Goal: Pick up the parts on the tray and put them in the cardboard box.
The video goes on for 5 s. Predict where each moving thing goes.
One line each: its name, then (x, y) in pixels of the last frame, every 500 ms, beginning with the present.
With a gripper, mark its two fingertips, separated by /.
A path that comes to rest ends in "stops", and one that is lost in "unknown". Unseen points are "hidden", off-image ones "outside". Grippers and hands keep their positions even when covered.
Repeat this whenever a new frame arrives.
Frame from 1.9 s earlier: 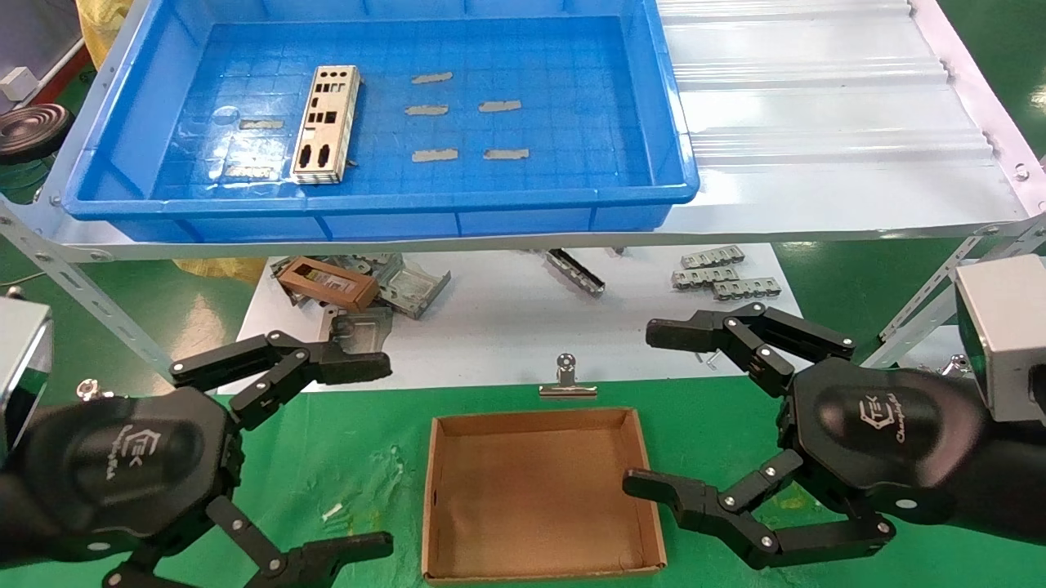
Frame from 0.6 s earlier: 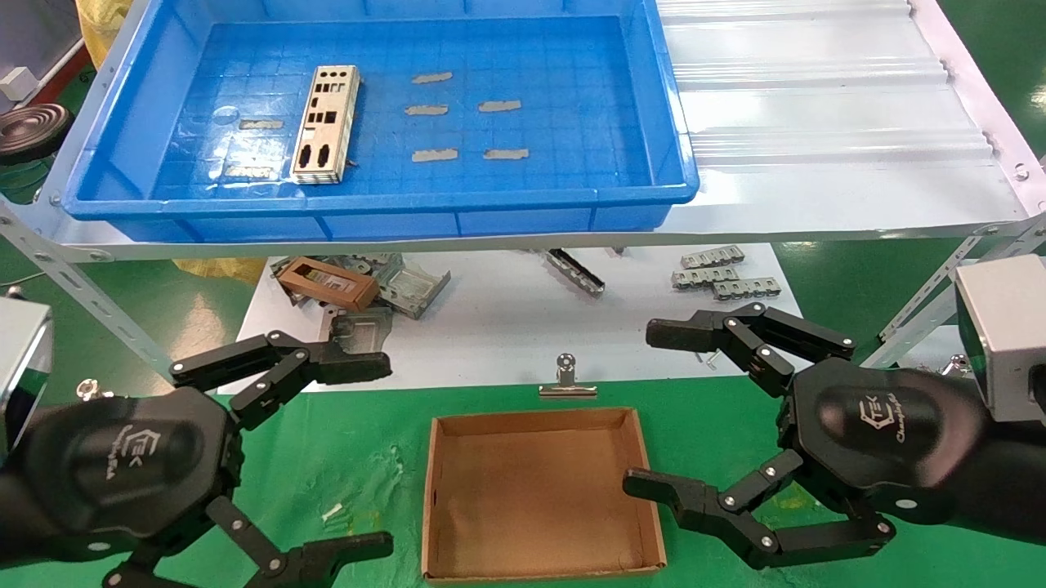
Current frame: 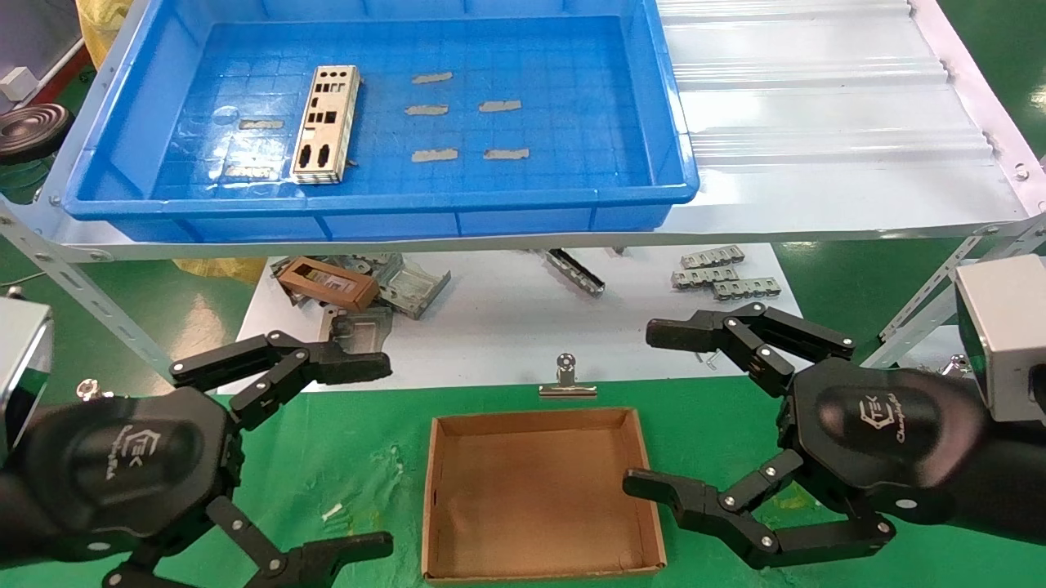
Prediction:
robot's left gripper: (369, 518)/(370, 374) (369, 518)/(370, 374) (369, 518)/(370, 374) (369, 518)/(370, 374) (374, 487)/(371, 350) (395, 189)/(358, 115) (368, 101)/(319, 58) (346, 101)/(294, 74) (345, 111)/(293, 86) (344, 110)/(297, 86) (342, 99)/(312, 85)
robot's right gripper: (634, 477)/(649, 327) (631, 471)/(645, 330) (617, 444)/(629, 346) (610, 409)/(615, 372) (610, 394)/(611, 386) (610, 393)/(611, 386) (610, 393)/(611, 386) (610, 395)/(612, 384) (610, 414)/(616, 368) (620, 450)/(633, 342) (632, 474)/(647, 329)

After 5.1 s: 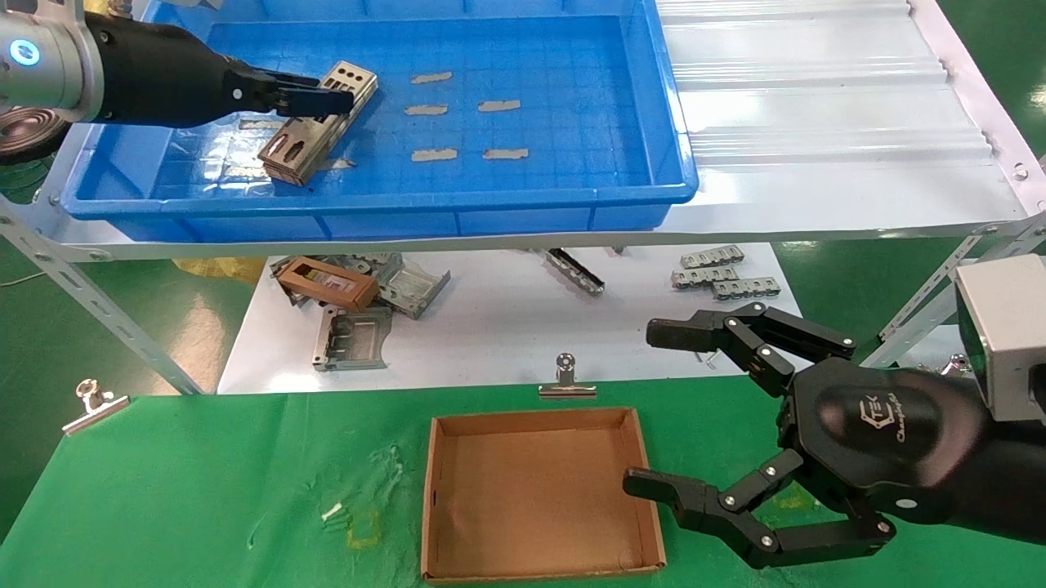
silver metal I/O shield plate: (317, 118) (315, 103) (322, 96) (331, 85) (341, 75) (350, 64) (404, 265) (458, 466) (528, 479) (531, 477) (541, 475)
robot's left gripper: (339, 97)/(314, 84) (337, 84)/(316, 74) (341, 78)/(318, 66) (335, 62)/(315, 52) outside (377, 46)/(361, 30) (433, 311)/(432, 280) (490, 461)/(492, 431) (549, 482)/(547, 457) (559, 479)/(556, 454) (566, 479)/(560, 440)

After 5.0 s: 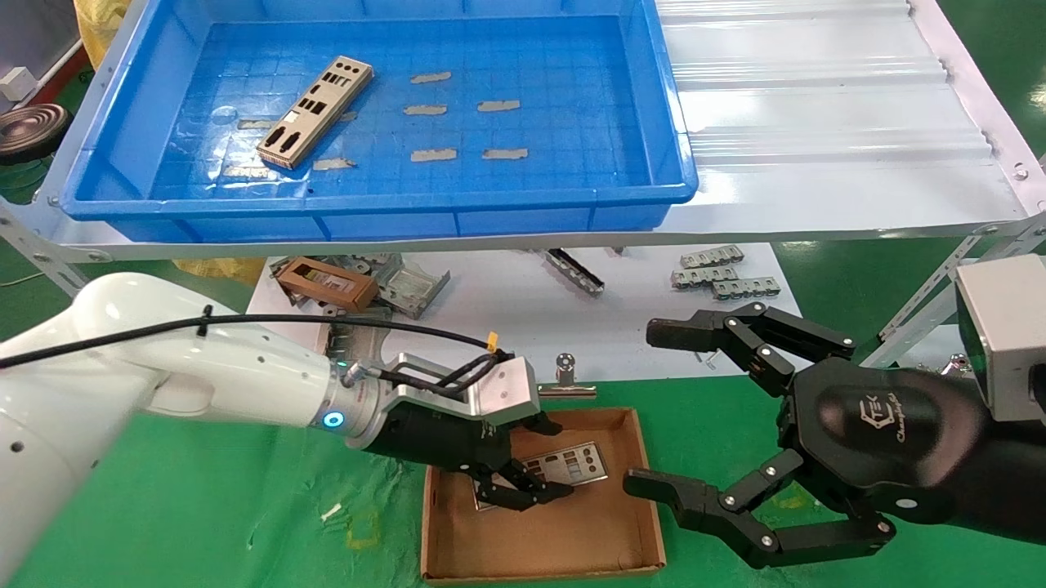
robot's left gripper: (566, 479)/(560, 440) (561, 522)/(557, 447) (552, 540)/(549, 447) (534, 518)/(528, 421) (493, 497)/(485, 393) (434, 492)/(428, 374) (373, 514)/(373, 372) stops

